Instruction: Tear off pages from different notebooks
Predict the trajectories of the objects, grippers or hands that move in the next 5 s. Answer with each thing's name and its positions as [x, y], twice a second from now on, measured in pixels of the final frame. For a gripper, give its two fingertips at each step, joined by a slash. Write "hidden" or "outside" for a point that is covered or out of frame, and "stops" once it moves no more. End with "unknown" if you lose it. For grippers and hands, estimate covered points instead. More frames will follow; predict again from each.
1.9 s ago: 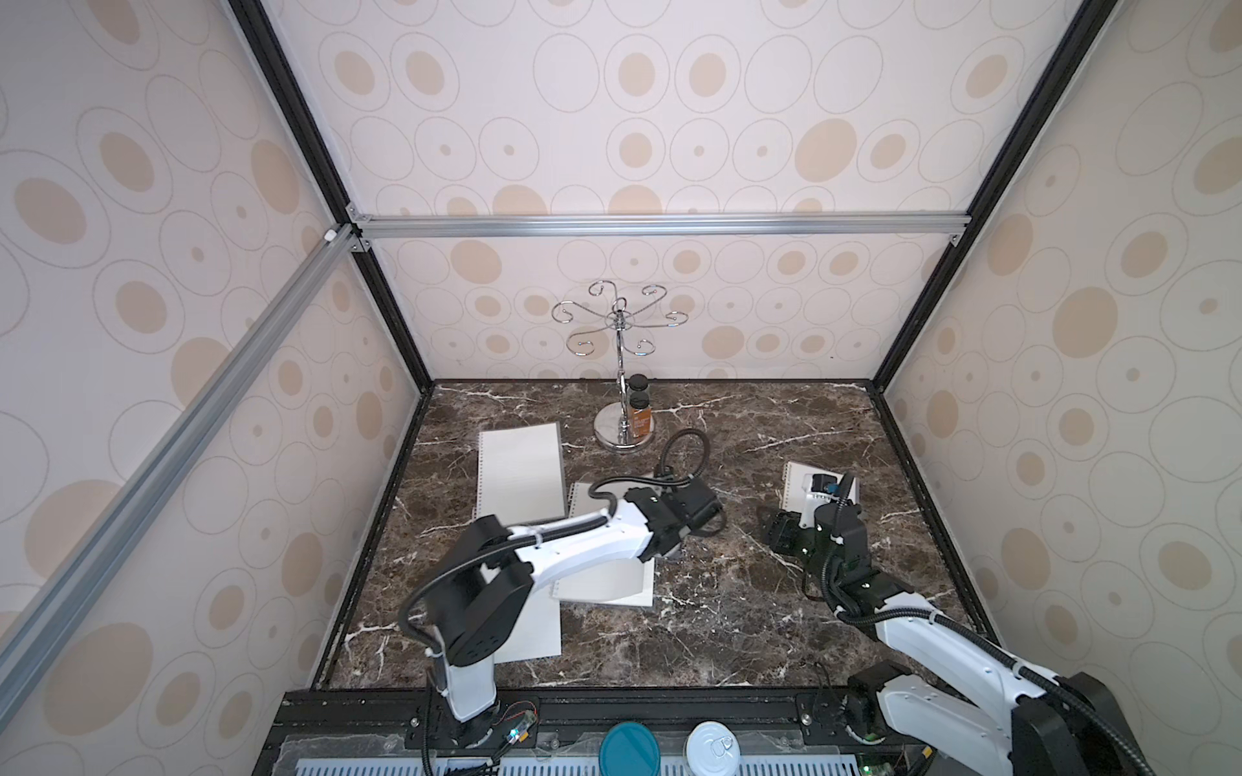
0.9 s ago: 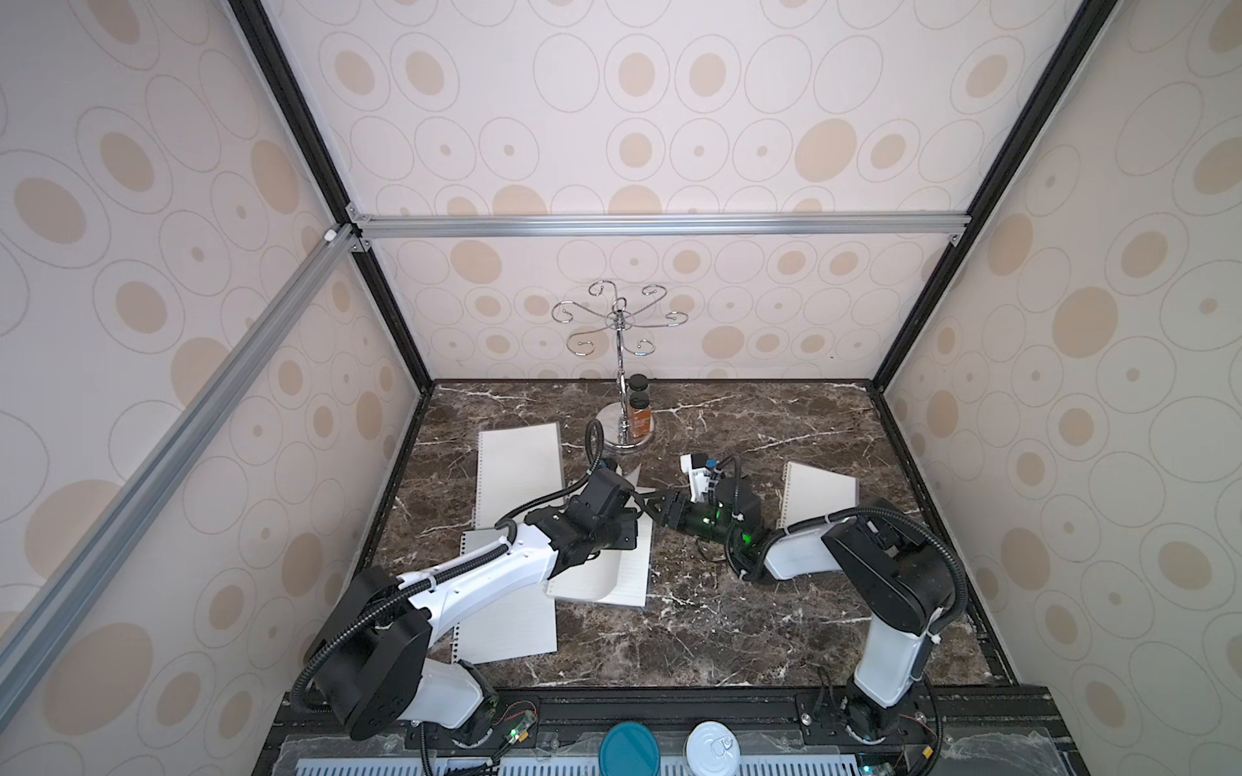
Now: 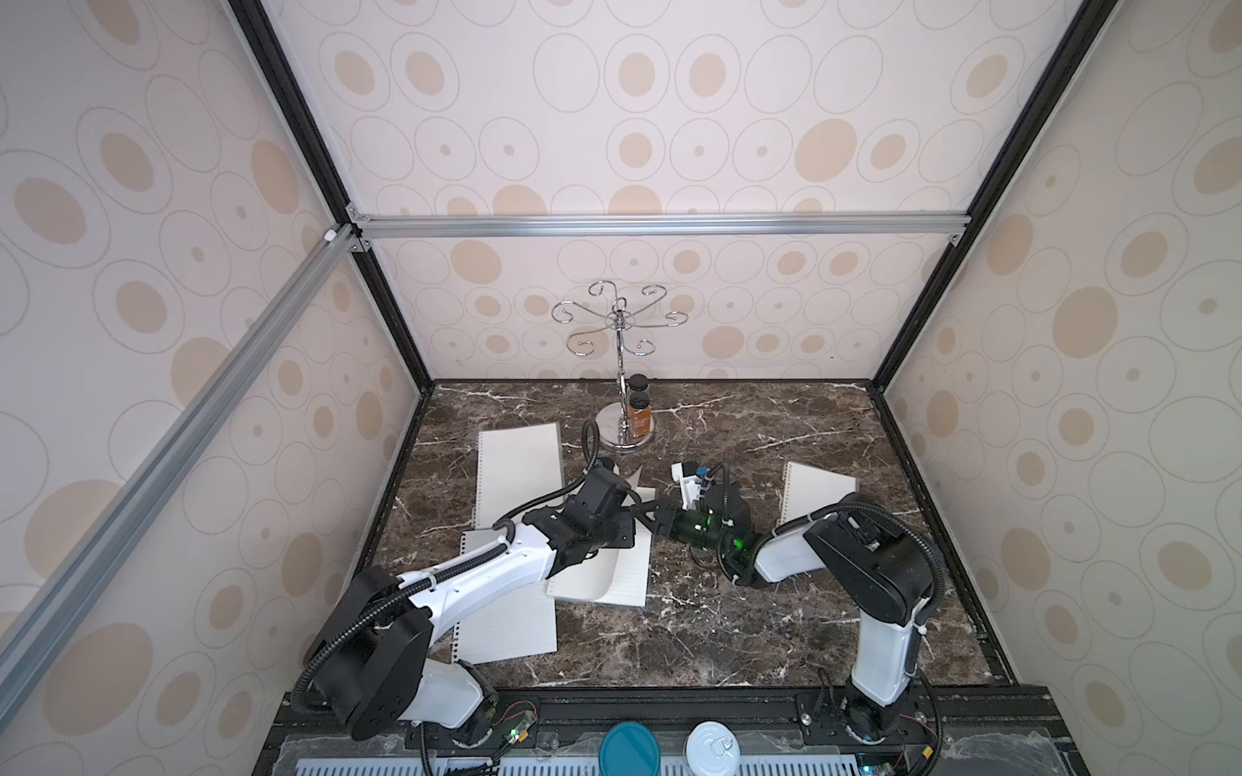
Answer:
spiral notebook with translucent cover: [603, 541] [603, 541] [603, 541] [603, 541] [603, 541] [602, 541] [611, 529] [621, 535] [628, 545] [617, 540] [606, 530]
white page with perforated edge: [603, 543] [603, 543] [603, 543] [603, 543] [603, 543] [603, 543] [619, 529] [642, 532] [660, 545] [683, 540] [707, 530]
robot's left gripper: [625, 522]/[625, 522] [624, 522]/[624, 522] [624, 522]/[624, 522] [619, 523]/[619, 523] [605, 526]/[614, 526] [606, 528]/[606, 528] [565, 490]/[565, 490] [552, 525]/[552, 525] [542, 543]/[542, 543] [546, 544]/[546, 544] [523, 547]/[523, 547]
robot's right gripper: [631, 509]/[638, 512] [628, 513]/[634, 515] [630, 515]/[632, 517] [633, 523]/[638, 525] [616, 514]/[616, 514] [615, 517]/[615, 517] [653, 513]/[653, 513] [678, 507]/[678, 507] [700, 537]/[700, 537] [710, 535]/[710, 535] [742, 531]/[742, 531]

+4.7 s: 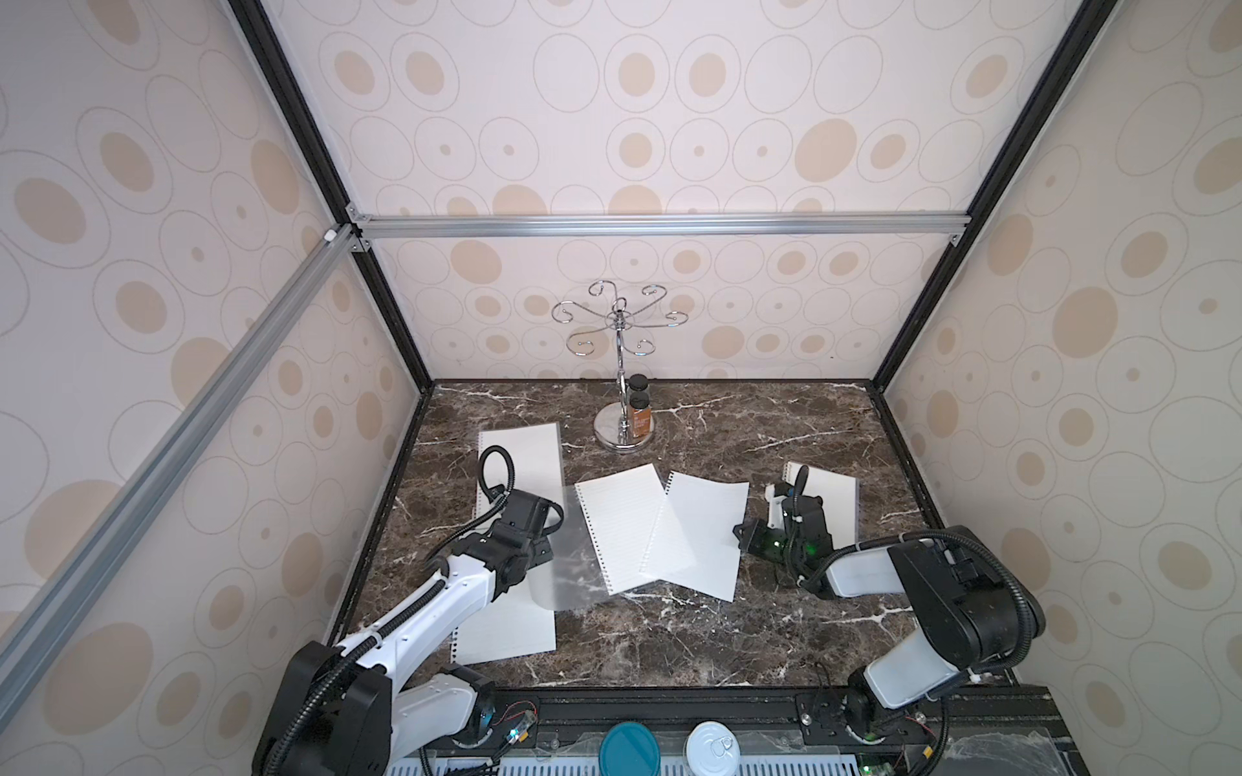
spiral notebook with translucent cover: [607, 533] [606, 527] [604, 493] [603, 482] [619, 485] [616, 495] [608, 500] [616, 507] stops
white page with perforated edge: [695, 533] [716, 527] [731, 533] [729, 537] [728, 537] [732, 537] [736, 539] [736, 541] [734, 553] [729, 564] [729, 575]
robot's left gripper: [528, 547]/[528, 547] [528, 536]/[528, 536] [550, 456]/[550, 456] [550, 442]/[550, 442] [572, 468]/[572, 468] [556, 464]/[556, 464] [569, 469]/[569, 469] [591, 474]/[591, 474] [600, 479]/[614, 475] [590, 469]/[636, 457] [592, 465]/[637, 453]
robot's right gripper: [734, 530]/[734, 530] [749, 521]/[749, 521] [766, 520]/[766, 520] [762, 525]/[762, 525] [760, 525]/[760, 525] [766, 524]/[766, 524] [770, 525]/[770, 525] [771, 528]/[771, 528] [772, 537]/[772, 537] [761, 549]/[761, 549] [758, 546]/[758, 546]

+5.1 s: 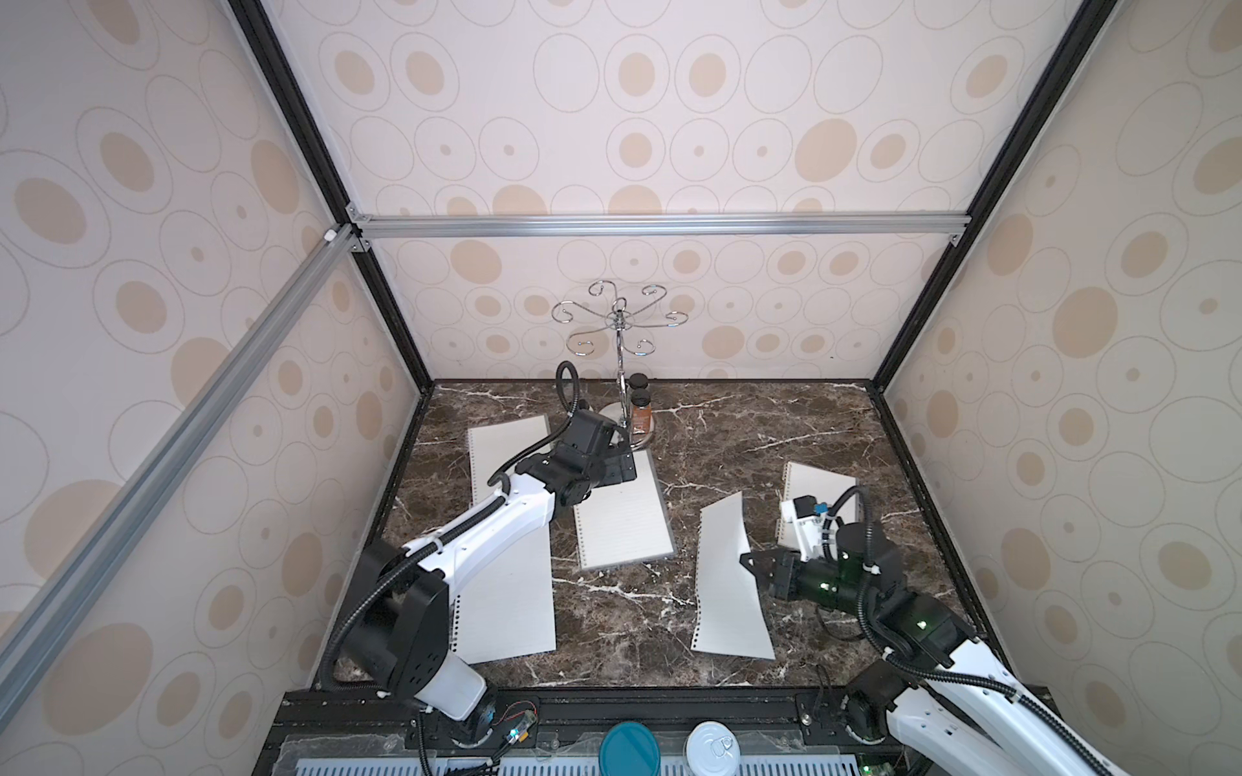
spiral notebook with translucent cover: [621, 508] [620, 508] [607, 507] [569, 502] [527, 495] stops
large white notebook: [512, 468] [512, 468] [507, 467] [483, 464] [446, 458] stops
white page with perforated edge: [506, 592] [506, 592] [500, 591] [478, 591] [454, 594] stops
white page with perforated edge: [730, 578] [734, 566] [763, 558] [752, 565] [716, 563] [651, 555] [632, 582] stops
robot's left gripper: [581, 467]/[627, 455] [636, 470]/[674, 469] [632, 495]/[664, 498] [577, 492]/[599, 492] [553, 480]/[578, 481] [510, 458]/[547, 446] [489, 480]/[541, 460] [492, 483]/[543, 462] [527, 482]/[569, 470] [612, 510]/[646, 507] [630, 530]/[663, 529]
robot's right gripper: [741, 557]/[741, 557] [759, 541]/[759, 541] [790, 546]/[790, 546] [777, 546]/[777, 546] [710, 552]/[710, 552] [682, 531]/[682, 531] [667, 567]/[667, 567] [652, 562]/[667, 565] [702, 510]/[730, 515] [827, 506]/[860, 531] [840, 523]/[865, 553]

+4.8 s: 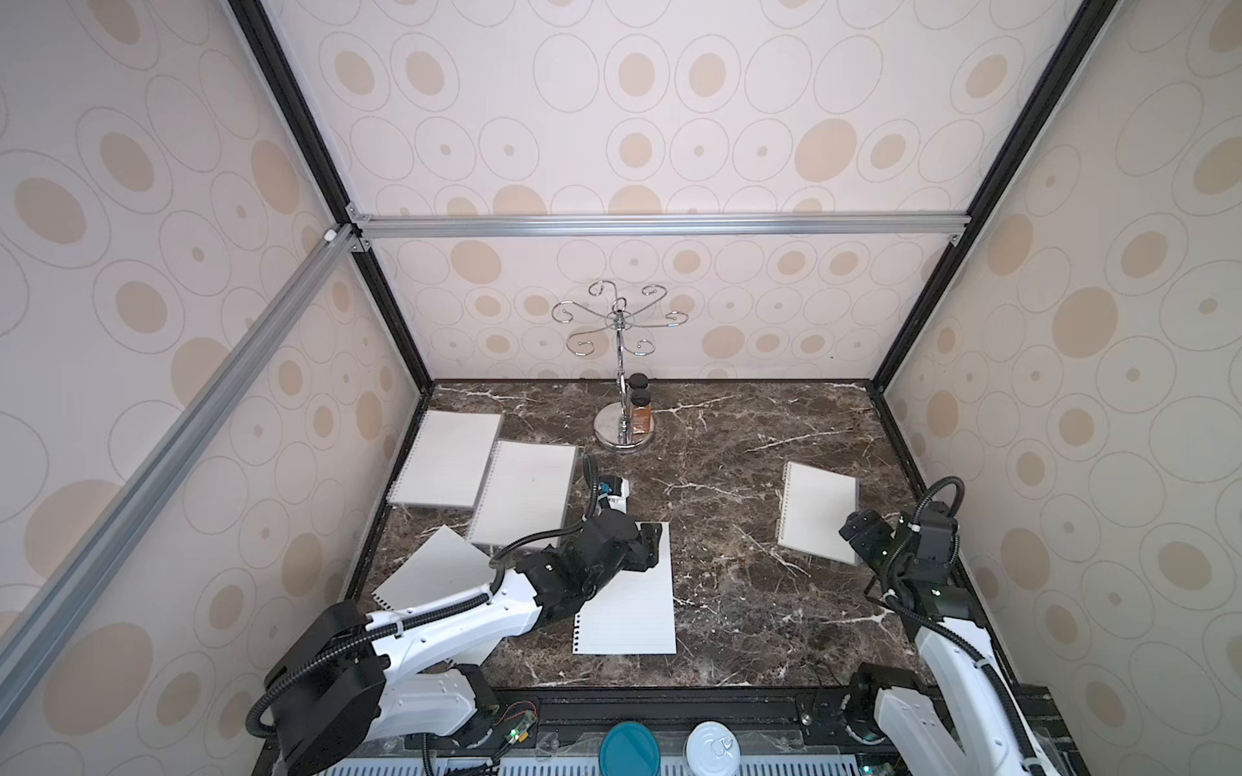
small white spiral notebook: [819, 512] [819, 512] [814, 509] [787, 497] [753, 485] [743, 483] stops
robot's left gripper: [628, 529]/[662, 528] [627, 530]/[661, 528] [626, 532]/[661, 531] [623, 532]/[659, 531] [631, 503]/[671, 505] [663, 485]/[699, 498] [696, 491]/[726, 513] [711, 496]/[740, 522] [712, 499]/[738, 524] [717, 491]/[735, 508] [717, 476]/[741, 496]
robot's right gripper: [852, 516]/[883, 549] [840, 523]/[864, 554] [842, 509]/[863, 538] [792, 482]/[813, 504] [753, 490]/[777, 505] [754, 478]/[772, 491] [753, 476]/[770, 490] [752, 470]/[769, 484] [753, 465]/[769, 479] [753, 457]/[769, 472] [808, 467]/[826, 486]

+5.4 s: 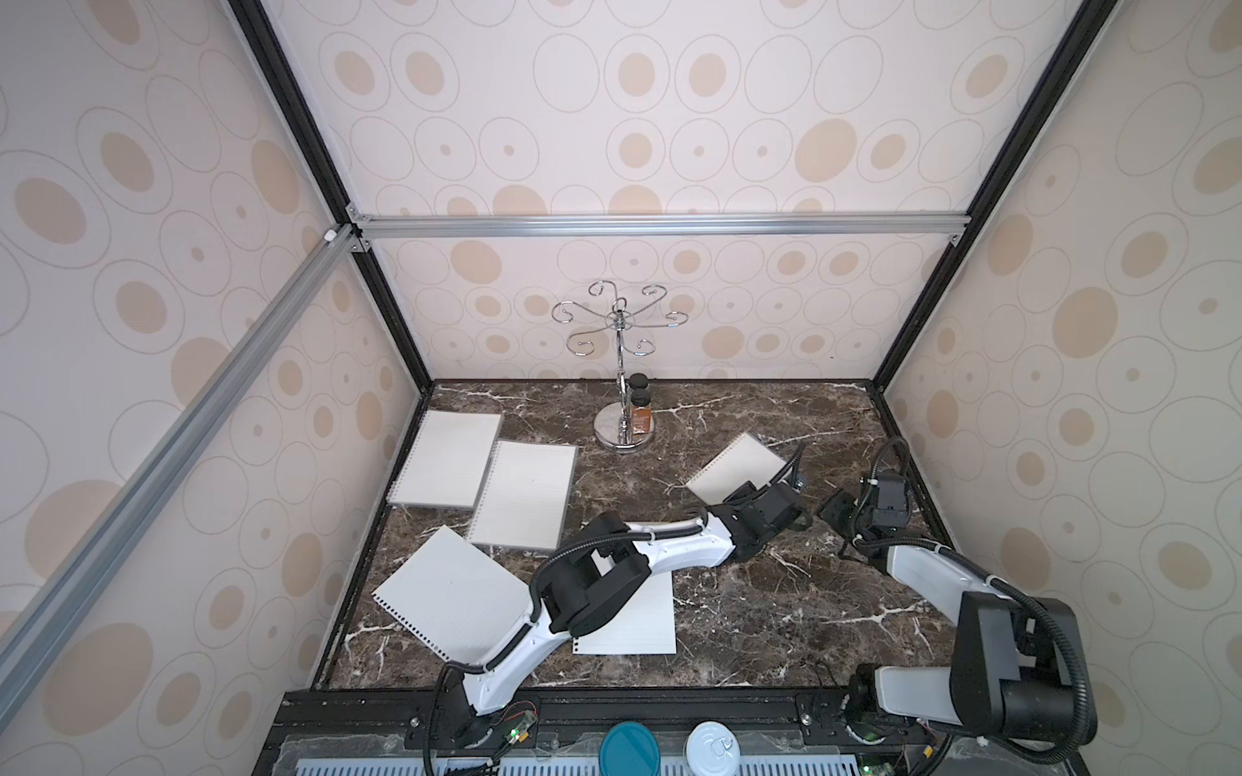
small white spiral notebook: [741, 479] [740, 478] [739, 476] [738, 474] [733, 466] [728, 459] stops
robot's left gripper: [748, 490]/[767, 508] [743, 495]/[760, 512] [746, 501]/[752, 507] [744, 492]/[753, 501] [731, 472]/[745, 484] [722, 467]/[730, 473] [708, 447]/[721, 458] [676, 422]/[690, 429] [666, 440]/[684, 445] [609, 491]/[633, 494] [591, 503]/[616, 505]
robot's right gripper: [824, 500]/[847, 520] [828, 500]/[850, 520] [828, 499]/[851, 519] [827, 499]/[850, 519] [827, 499]/[850, 519] [827, 499]/[850, 519] [827, 499]/[850, 519] [791, 481]/[815, 498] [749, 398]/[772, 408] [692, 380]/[716, 384] [673, 404]/[695, 408]

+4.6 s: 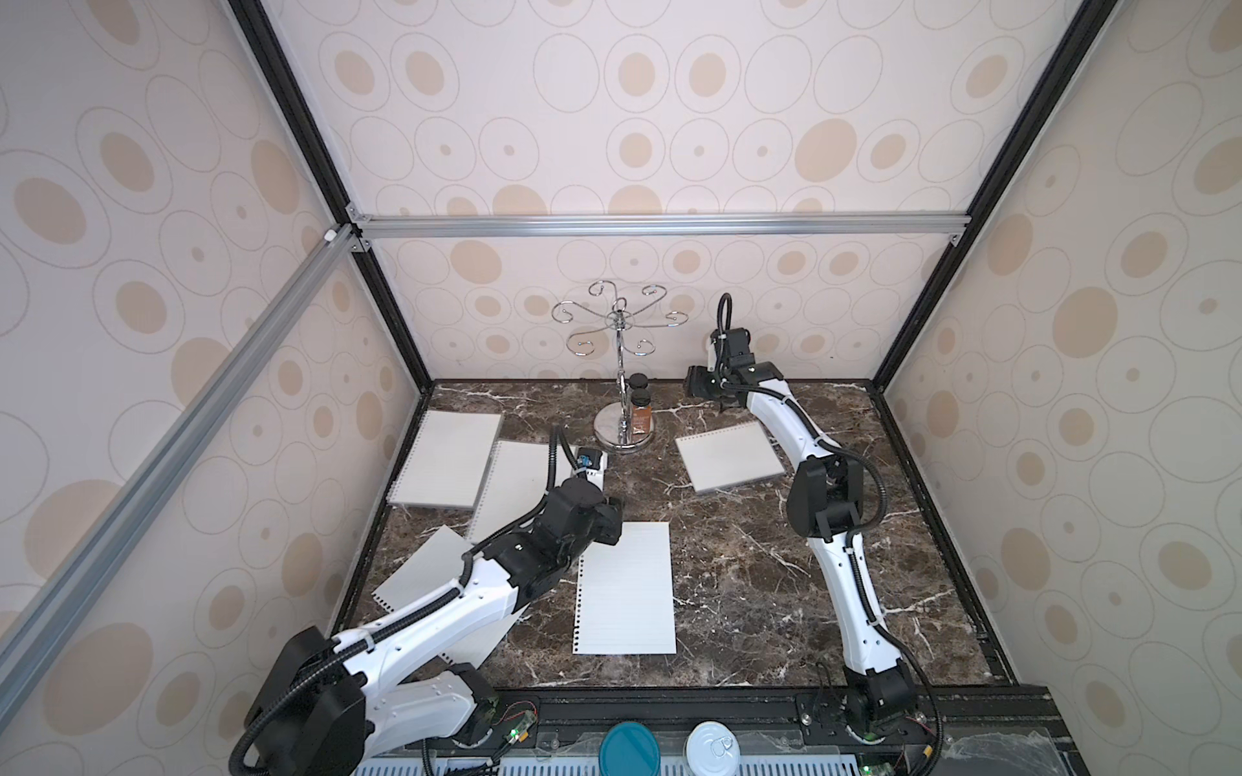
small white spiral notebook: [730, 456] [730, 456] [728, 465] [725, 479] [722, 488] stops
robot's left gripper: [602, 495]/[627, 498] [590, 505]/[616, 507] [590, 506]/[615, 508] [588, 503]/[614, 504] [583, 503]/[618, 504] [565, 507]/[612, 503] [569, 515]/[616, 511] [578, 506]/[621, 502] [594, 491]/[634, 487] [613, 475]/[651, 472] [634, 472]/[671, 472]
robot's right gripper: [684, 384]/[707, 388] [672, 405]/[695, 409] [674, 420]/[694, 425] [664, 469]/[684, 472] [659, 518]/[681, 516] [733, 469]/[761, 473] [757, 496]/[781, 508] [739, 498]/[760, 509] [715, 498]/[731, 504] [717, 485]/[733, 489] [751, 475]/[768, 485]

